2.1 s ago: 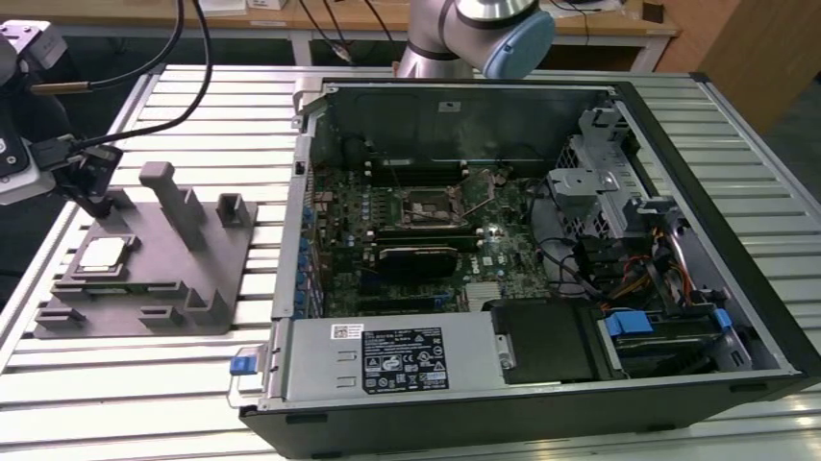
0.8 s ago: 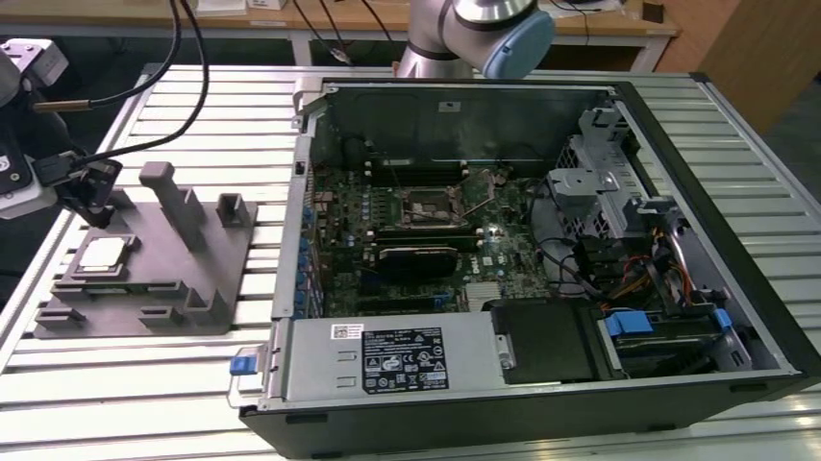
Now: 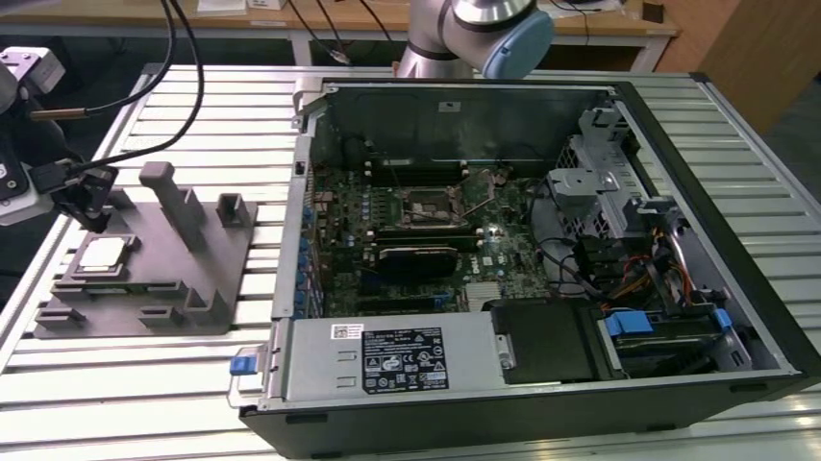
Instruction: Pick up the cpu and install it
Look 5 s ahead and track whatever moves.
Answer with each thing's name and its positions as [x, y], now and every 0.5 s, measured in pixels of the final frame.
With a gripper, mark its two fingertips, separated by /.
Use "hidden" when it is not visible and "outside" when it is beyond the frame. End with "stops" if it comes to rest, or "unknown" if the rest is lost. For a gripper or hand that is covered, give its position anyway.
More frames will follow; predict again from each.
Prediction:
gripper: [101, 224]/[101, 224] [101, 226]/[100, 226] [100, 228]/[100, 228] [100, 230]/[100, 230] [101, 233]/[100, 233] [102, 237]/[101, 237] [101, 239]/[101, 239] [101, 242]/[100, 242] [102, 245]/[102, 245] stops

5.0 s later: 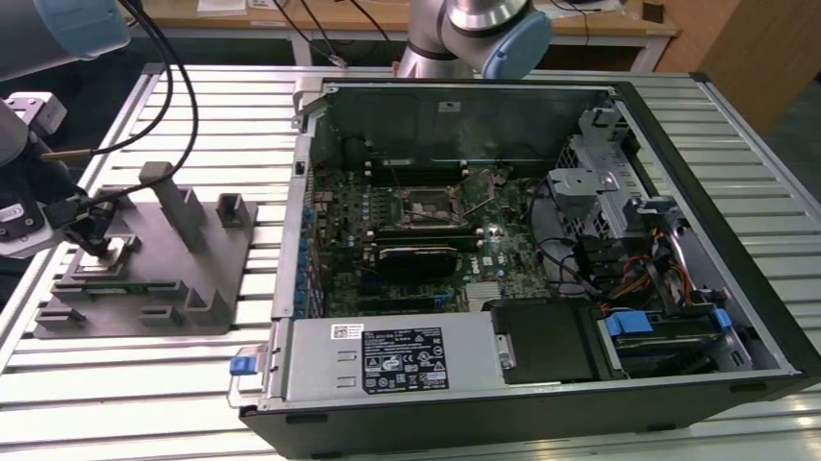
gripper: [103, 249]/[102, 249] [103, 249]/[102, 249] [107, 249]/[98, 249] [115, 248]/[89, 249] [119, 248]/[84, 248] [119, 248]/[84, 249] [119, 248]/[84, 249] [122, 247]/[79, 249] [125, 248]/[79, 250] stops

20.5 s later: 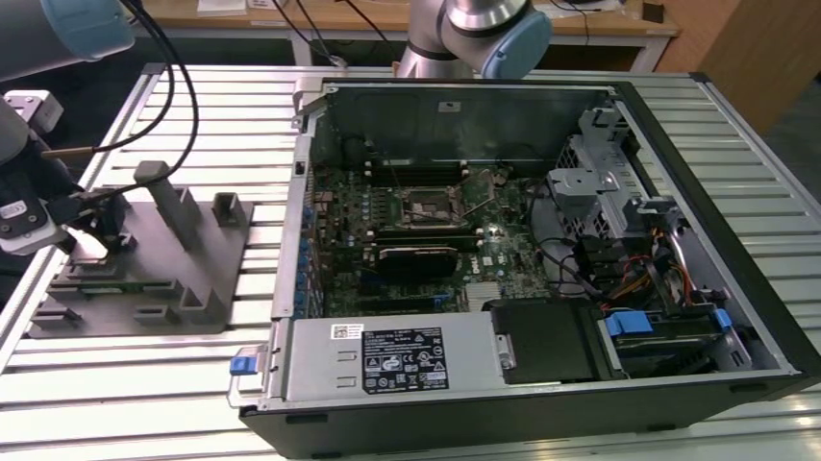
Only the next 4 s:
silver square CPU: [91, 246] [90, 243] [85, 238] [80, 233] [72, 225] [64, 219] [55, 211] [46, 202] [36, 194]
gripper: [115, 246]/[78, 247] [113, 243]/[75, 244] [109, 238]/[70, 239] [104, 232]/[65, 233] [99, 226]/[59, 227] [92, 218]/[51, 219] [84, 208]/[42, 209] [76, 199]/[33, 200] [69, 191]/[25, 192]

